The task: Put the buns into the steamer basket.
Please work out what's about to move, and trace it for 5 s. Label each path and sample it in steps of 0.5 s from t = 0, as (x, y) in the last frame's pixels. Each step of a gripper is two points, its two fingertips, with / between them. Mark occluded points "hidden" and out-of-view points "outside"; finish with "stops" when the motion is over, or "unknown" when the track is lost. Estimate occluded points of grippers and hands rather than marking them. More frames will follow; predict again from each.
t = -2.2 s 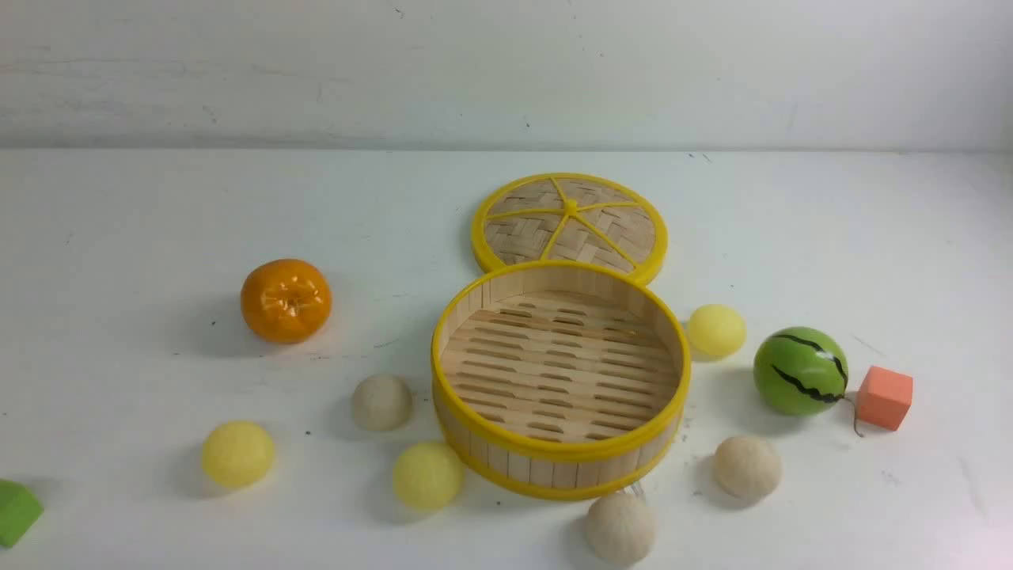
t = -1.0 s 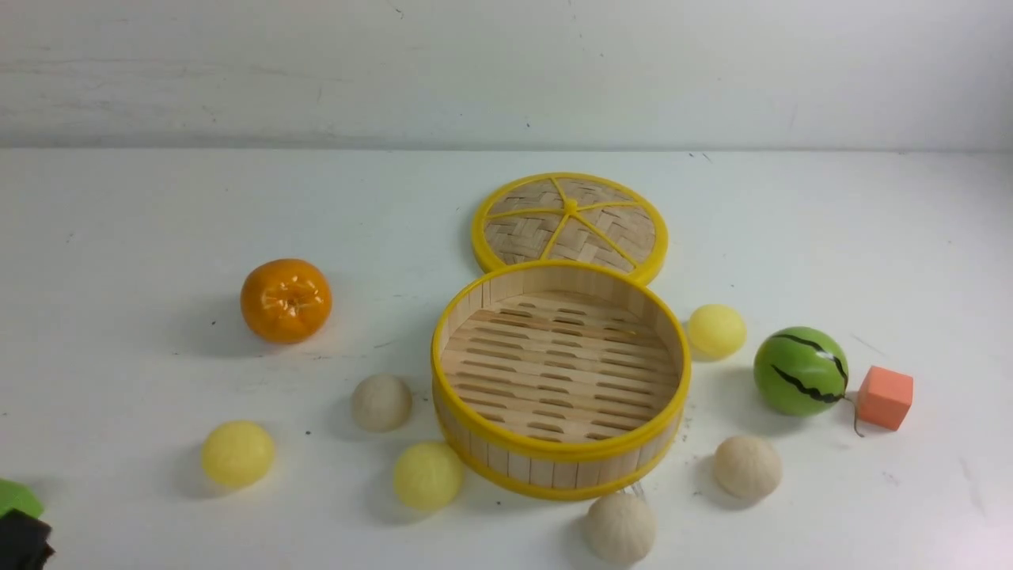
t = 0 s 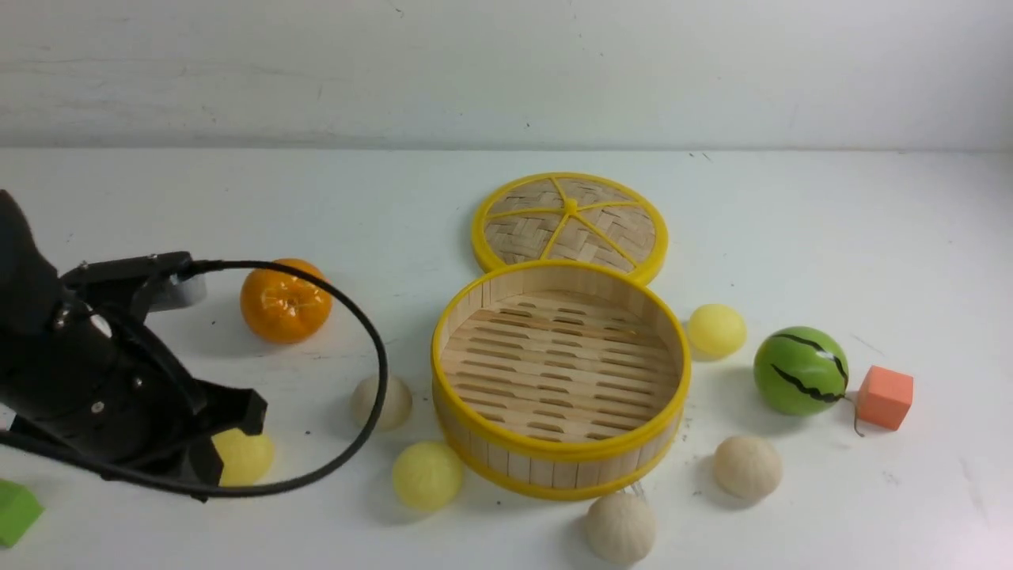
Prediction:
yellow bun: (237, 454) (237, 454) (239, 456) (264, 432) (514, 355) (510, 401) stops
white bun: (381, 402) (381, 402) (381, 402) (381, 402) (381, 402) (381, 402) (381, 402) (381, 402) (407, 354) (432, 306) (485, 337)
robot's left gripper: (207, 477)/(207, 477) (219, 425)/(247, 426) (232, 436)/(262, 440) (270, 407)/(270, 407) (511, 328)/(511, 328) (498, 366)/(532, 379) (365, 386)/(367, 386) (376, 361)/(403, 370) (384, 386)/(399, 391) (437, 278)/(437, 278) (489, 321)/(497, 324)

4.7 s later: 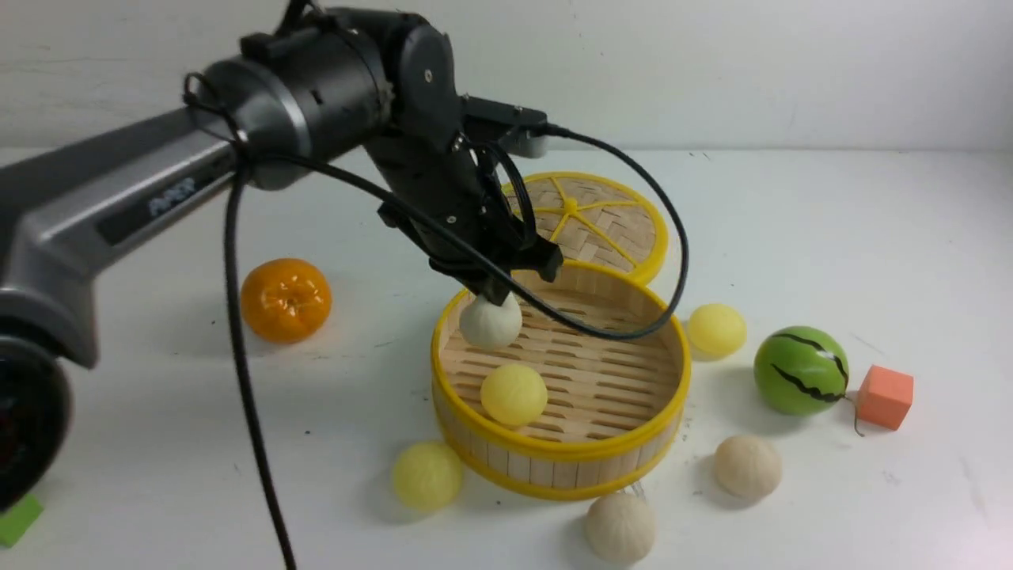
white bun: (491, 321) (481, 347) stops
yellow bun: (427, 477) (427, 477) (427, 477) (427, 477) (425, 480) (423, 483) (502, 436) (581, 389) (579, 404) stops
robot's left gripper: (496, 290)/(496, 290) (478, 313)/(512, 325) (408, 315)/(408, 315) (410, 445)/(416, 447) (424, 451)/(456, 462) (423, 466)/(441, 473) (445, 363)/(445, 363) (590, 370)/(590, 370) (574, 377)/(604, 398) (491, 132)/(491, 132) (264, 450)/(264, 450)

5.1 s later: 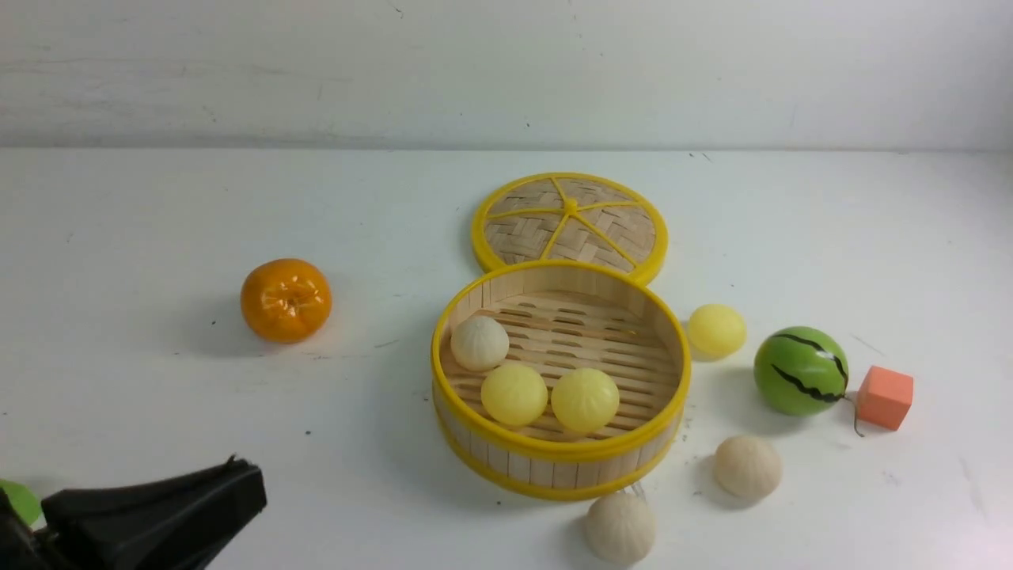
white bun: (620, 527) (620, 527) (620, 527) (620, 527) (620, 527) (620, 530) (625, 528) (644, 494) (644, 378) (633, 363) (638, 364)
robot's left gripper: (254, 480)/(254, 480) (242, 540)/(242, 540) (242, 545)/(242, 545) stops
robot's right gripper: outside outside outside (746, 484)/(776, 481) (611, 500)/(641, 487) (601, 505)/(632, 493) (601, 516)/(629, 504) (640, 471)/(642, 470) (653, 351)/(655, 351) (637, 347)/(640, 347) (644, 350)/(650, 350)

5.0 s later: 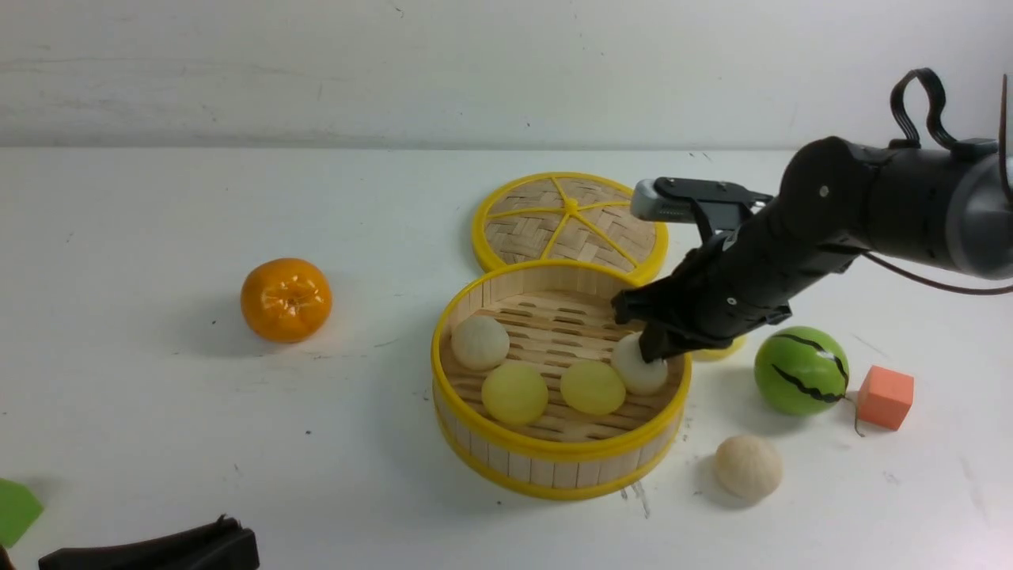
white bun: (747, 467) (747, 467) (747, 467) (747, 467) (747, 467) (747, 470) (660, 387) (573, 304) (544, 312) stops
robot's right gripper: (644, 350)/(650, 350) (652, 314)/(697, 309) (769, 427)/(790, 425) (732, 425)/(765, 424) (731, 444)/(764, 441) (737, 454)/(756, 452) (731, 378)/(734, 378) (575, 291)/(579, 290) (541, 295)/(547, 295) (554, 277)/(595, 273) (745, 280)/(781, 278)

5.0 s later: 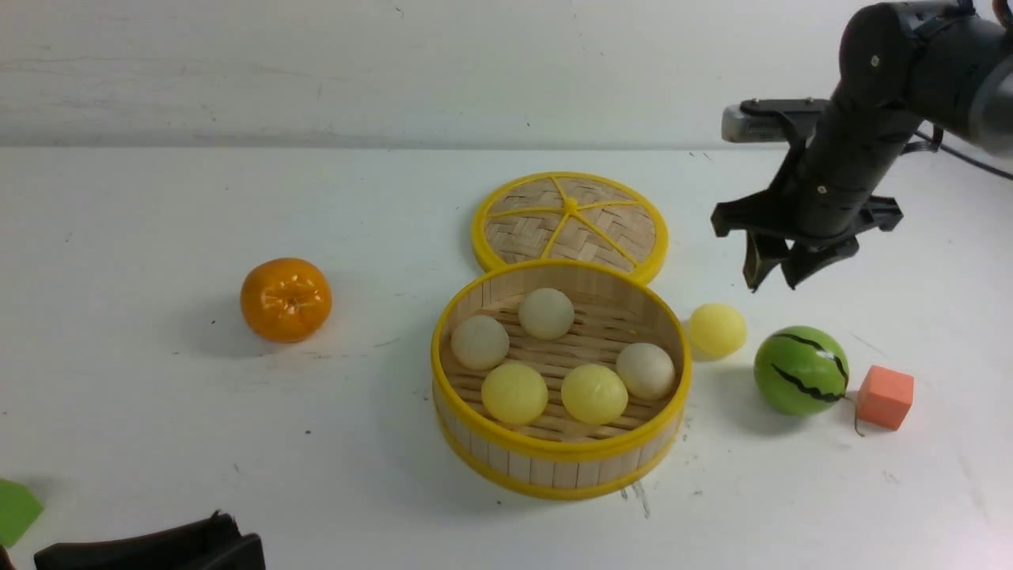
yellow bun: (715, 331) (715, 331) (715, 332) (686, 297) (611, 316) (594, 341) stops
robot's right gripper: (745, 280)/(781, 278) (710, 304)/(736, 304) (709, 315)/(728, 315) (708, 265)/(709, 265) (590, 293)/(591, 292) (592, 331)/(594, 331) (577, 293)/(616, 285) (731, 230)/(732, 230) (913, 464)/(916, 463) outside outside

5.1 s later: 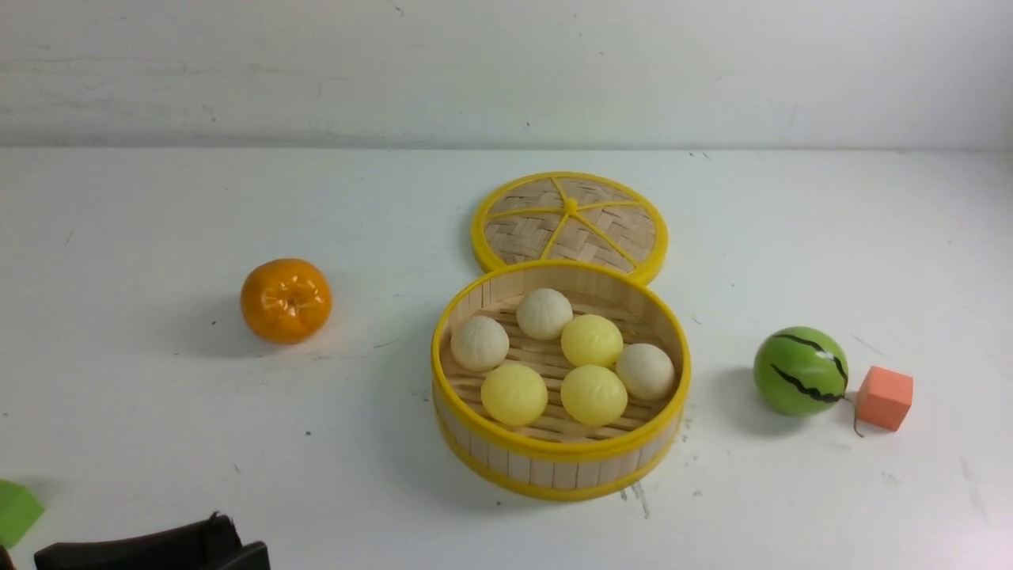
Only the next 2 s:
robot's left gripper: (228, 537)/(258, 562) (229, 543)/(259, 568) (32, 489)/(42, 490) outside outside

